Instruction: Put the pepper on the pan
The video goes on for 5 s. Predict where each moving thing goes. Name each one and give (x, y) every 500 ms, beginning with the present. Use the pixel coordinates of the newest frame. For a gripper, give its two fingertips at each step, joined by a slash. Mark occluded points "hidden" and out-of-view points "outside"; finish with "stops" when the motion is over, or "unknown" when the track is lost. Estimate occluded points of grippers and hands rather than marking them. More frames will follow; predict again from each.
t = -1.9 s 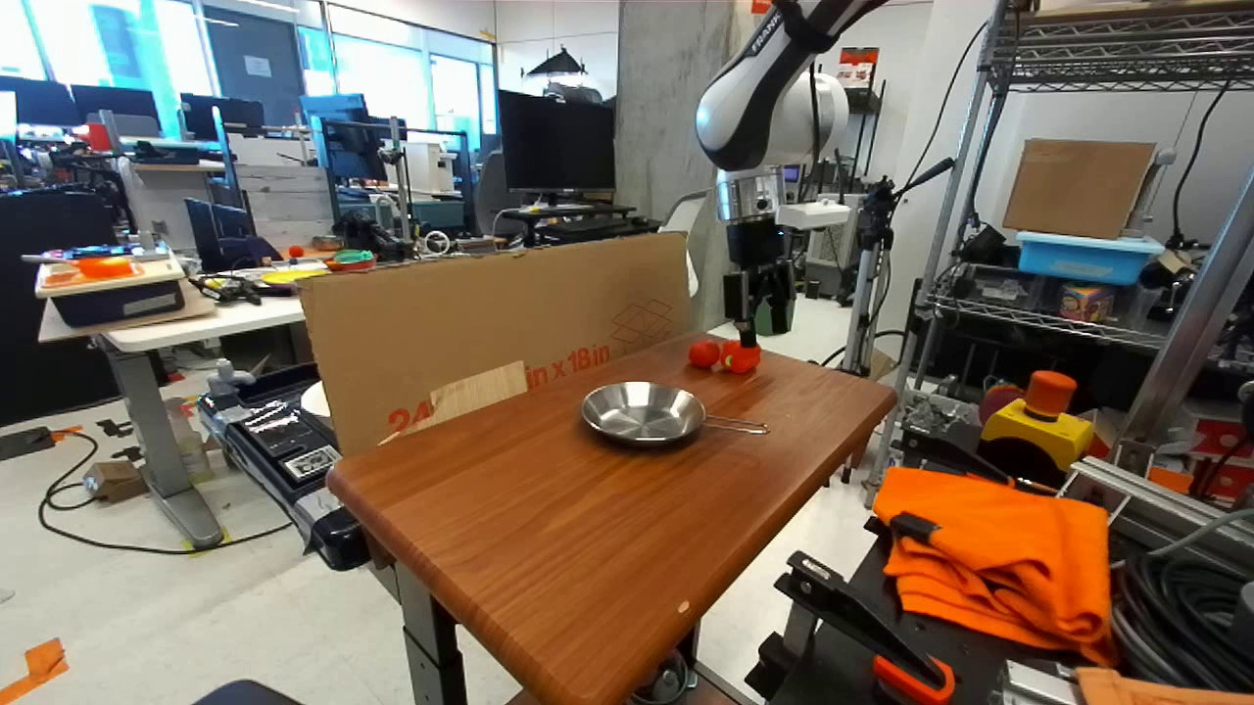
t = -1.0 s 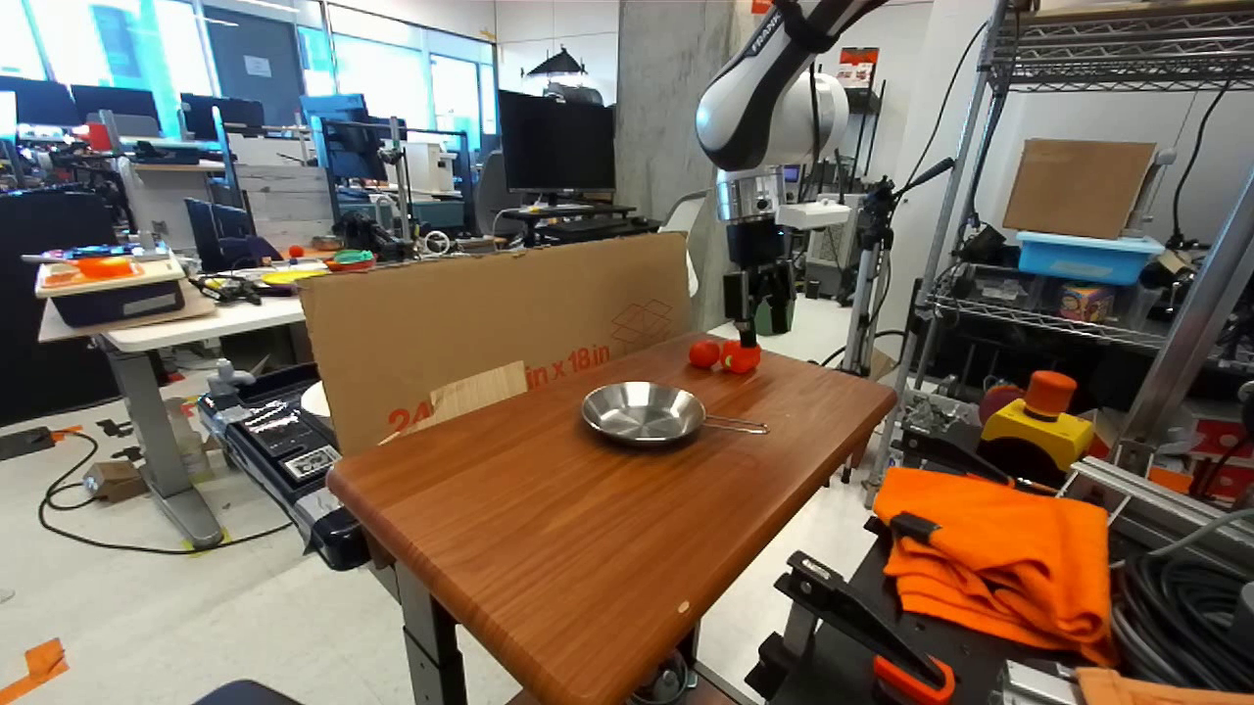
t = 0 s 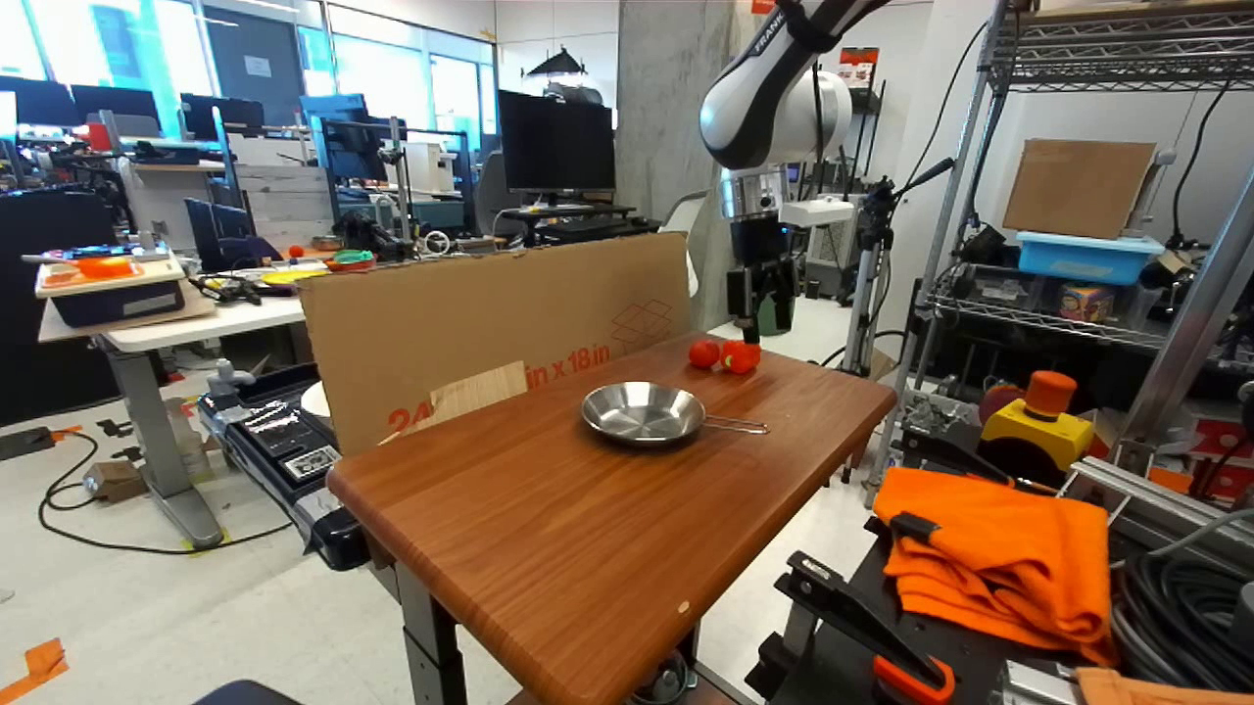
gripper: (783, 328)/(754, 342) (764, 323)/(739, 337) (751, 327)/(731, 341) (754, 329)/(734, 342) (763, 328)/(742, 341) (769, 348)/(749, 362) (765, 348)/(746, 363) (762, 343)/(742, 357) stops

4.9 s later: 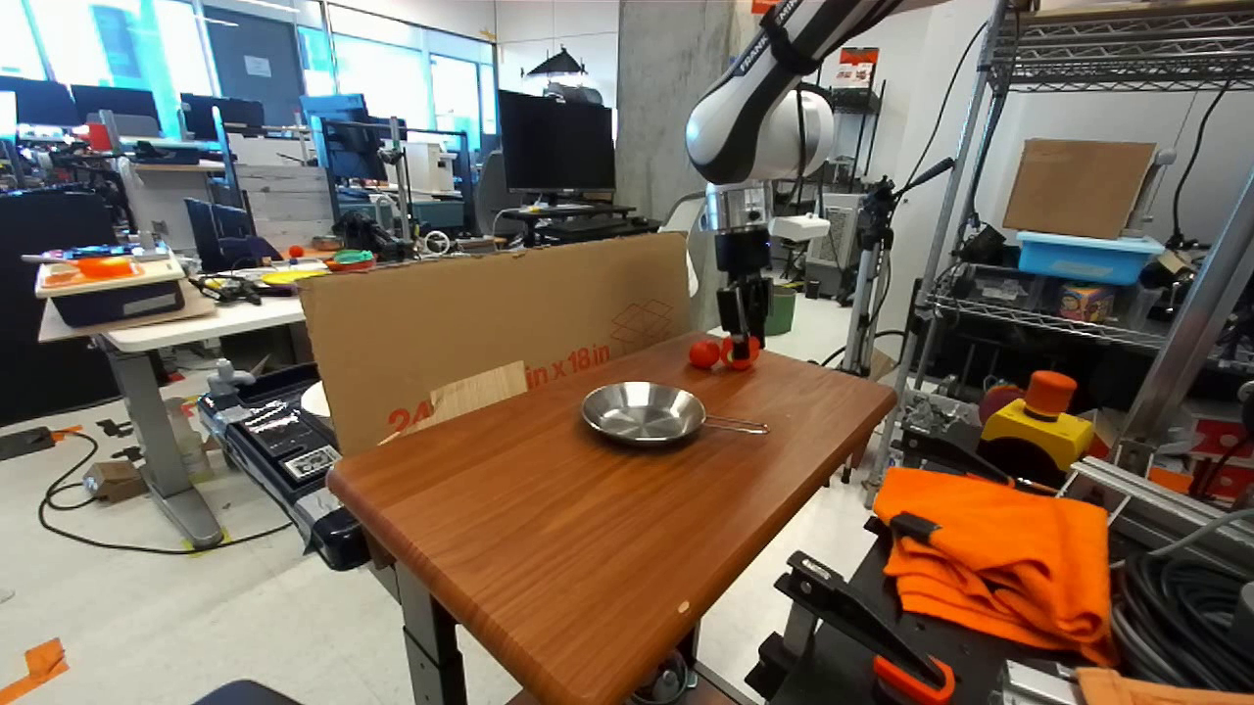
red bell pepper: (739, 352) (736, 312) (732, 276) (727, 273) (729, 278) (718, 286) (707, 299) (704, 313) (690, 322) (678, 324) (680, 324)
gripper: (757, 347)/(743, 356) (752, 295)/(734, 304) (753, 276)/(730, 283) (748, 271)/(724, 279) (753, 276)/(729, 288) (740, 281)/(719, 294) (727, 295)/(713, 310) (726, 305)/(714, 323) (708, 311)/(700, 332) (690, 314)/(689, 334) (695, 317)/(696, 338)

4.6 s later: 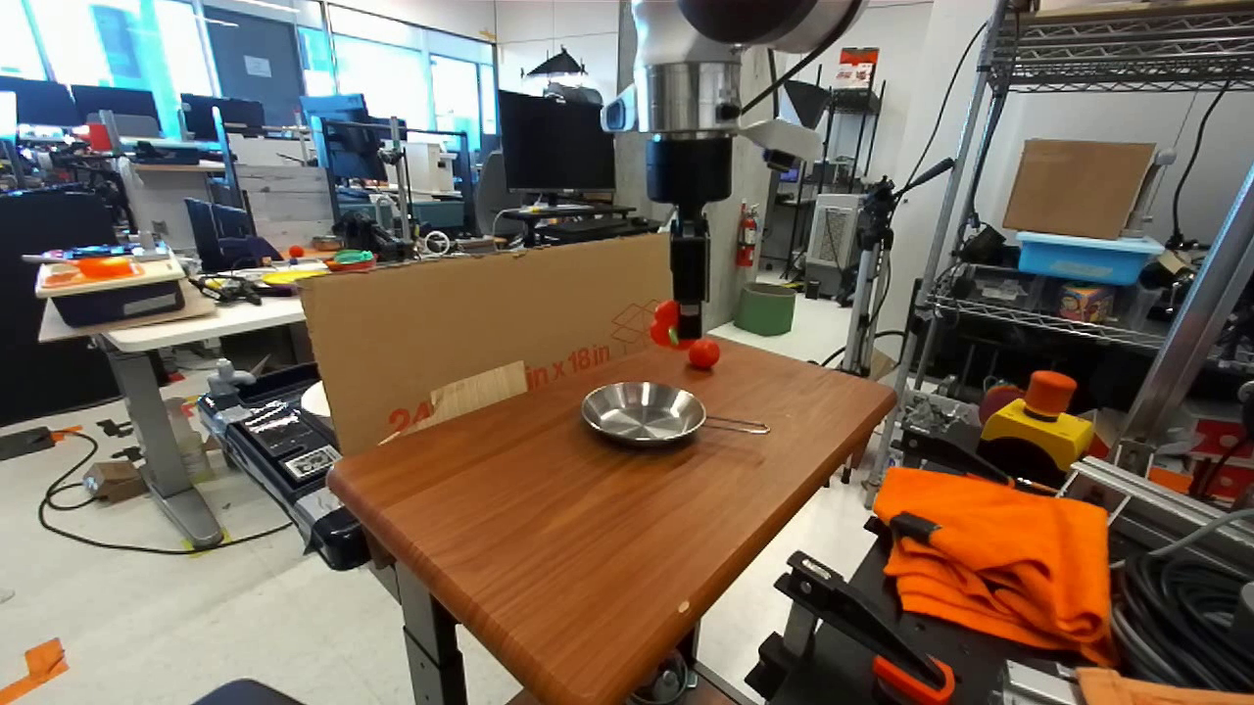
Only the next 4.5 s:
red bell pepper: (676, 325) (681, 324) (685, 323) (669, 350) (649, 382) (633, 407) stops

